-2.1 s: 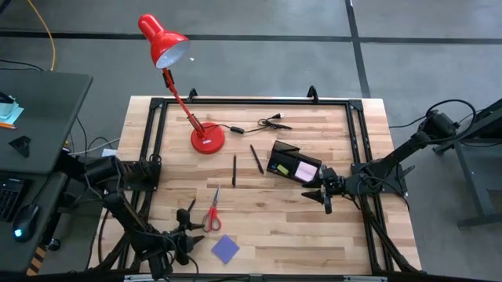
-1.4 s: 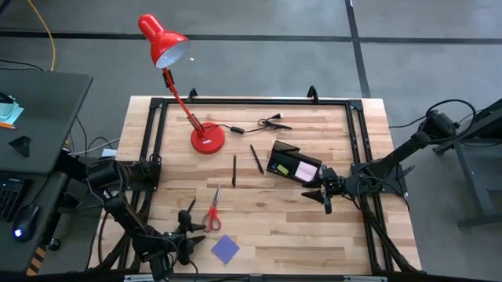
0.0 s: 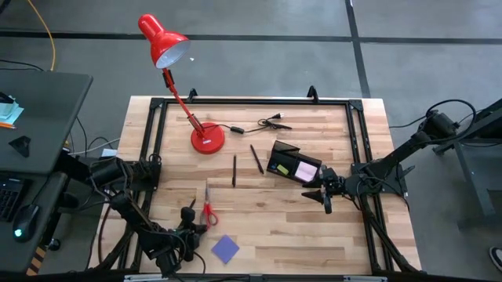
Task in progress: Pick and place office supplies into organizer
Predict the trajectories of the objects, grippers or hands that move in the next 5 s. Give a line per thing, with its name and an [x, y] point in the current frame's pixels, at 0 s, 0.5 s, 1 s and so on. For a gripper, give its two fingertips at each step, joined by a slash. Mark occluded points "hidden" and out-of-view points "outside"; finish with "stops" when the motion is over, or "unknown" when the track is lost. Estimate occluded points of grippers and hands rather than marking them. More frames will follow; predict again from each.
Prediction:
red-handled scissors: [208, 210] [214, 201] [220, 186] [233, 170] [247, 158] [259, 150] [269, 146] [278, 143] stops
robot's left gripper: [208, 224]/[208, 225] [211, 223]/[211, 224] [222, 202]/[223, 203] [238, 188]/[238, 189] [246, 171]/[245, 172] [258, 151]/[258, 152] [270, 152]/[270, 153] [274, 143]/[274, 144] [278, 145]/[278, 147] [279, 143]/[279, 147] [277, 139]/[278, 145]

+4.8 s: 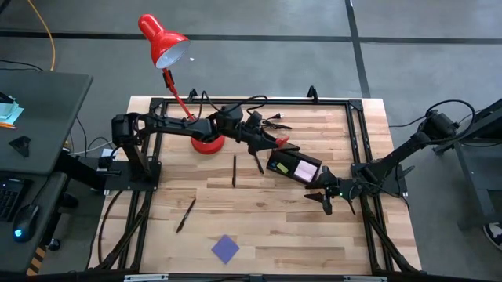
red-handled scissors: [282, 143] [278, 142] [282, 146] [285, 146] [285, 146] [285, 146] [285, 146] [287, 145] [291, 146] [296, 148] [296, 148]
robot's left gripper: [278, 141]/[279, 145] [276, 142]/[277, 149] [280, 142]/[281, 150] [278, 140]/[280, 148] [276, 155]/[276, 163] [276, 152]/[274, 159] [277, 161]/[277, 162] [278, 156]/[278, 156] [286, 150]/[286, 150] [276, 169]/[276, 169] [264, 187]/[264, 187]

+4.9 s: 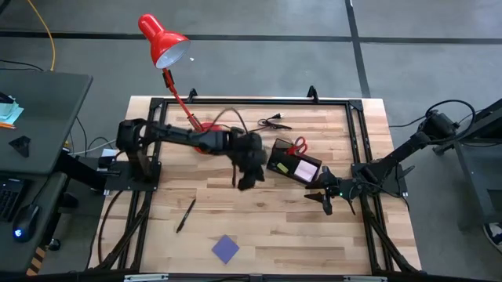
robot's left gripper: [264, 181]/[264, 181] [264, 190]/[264, 190] [246, 189]/[246, 189] [224, 190]/[224, 190] [221, 180]/[221, 180] [224, 184]/[224, 184] [227, 179]/[227, 179] [229, 203]/[229, 204] [229, 185]/[230, 185] [227, 186]/[227, 186] [229, 184]/[232, 187]

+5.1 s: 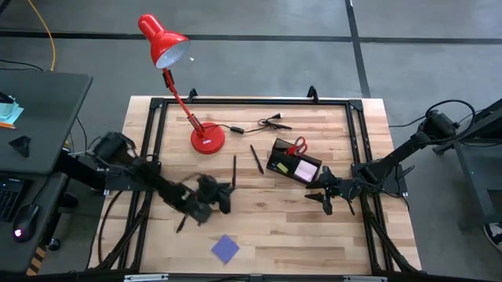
black pen: [235, 171] [235, 171] [235, 171] [235, 171] [235, 171] [235, 171] [235, 171] [236, 172] [237, 175] [239, 179] [251, 182]
robot's left gripper: [232, 184]/[236, 188] [230, 186]/[239, 189] [233, 182]/[241, 184] [232, 181]/[240, 181] [230, 182]/[237, 181] [230, 176]/[238, 176] [231, 178]/[238, 178] [235, 179]/[236, 179] [235, 182]/[236, 182] [237, 188]/[237, 188] [244, 189]/[244, 190]

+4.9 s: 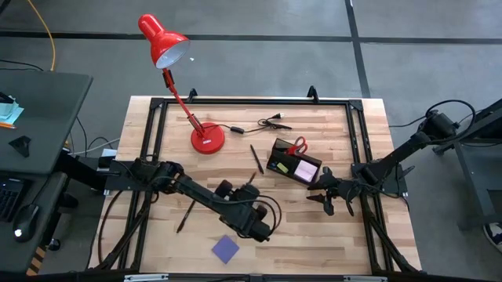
black pen: [249, 183] [263, 178] hidden hidden hidden hidden hidden hidden hidden hidden hidden
robot's left gripper: [243, 190]/[244, 191] [257, 182]/[257, 182] [260, 160]/[260, 161] [261, 143]/[261, 144] [264, 144]/[264, 145] [273, 143]/[272, 144] [269, 139]/[269, 141] [260, 152]/[261, 154] [260, 167]/[259, 177] [263, 163]/[260, 173] [262, 161]/[261, 172]

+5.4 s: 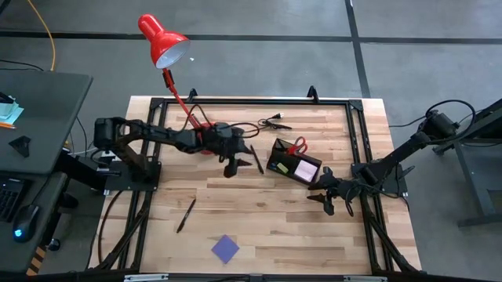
robot's left gripper: [253, 155]/[252, 164] [246, 155]/[245, 162] [248, 165]/[243, 172] [252, 169]/[247, 176] [258, 169]/[257, 173] [260, 171]/[261, 172] [258, 171]/[259, 171] [256, 159]/[257, 159] [264, 163]/[265, 163] [276, 167]/[277, 167] [262, 171]/[262, 171]

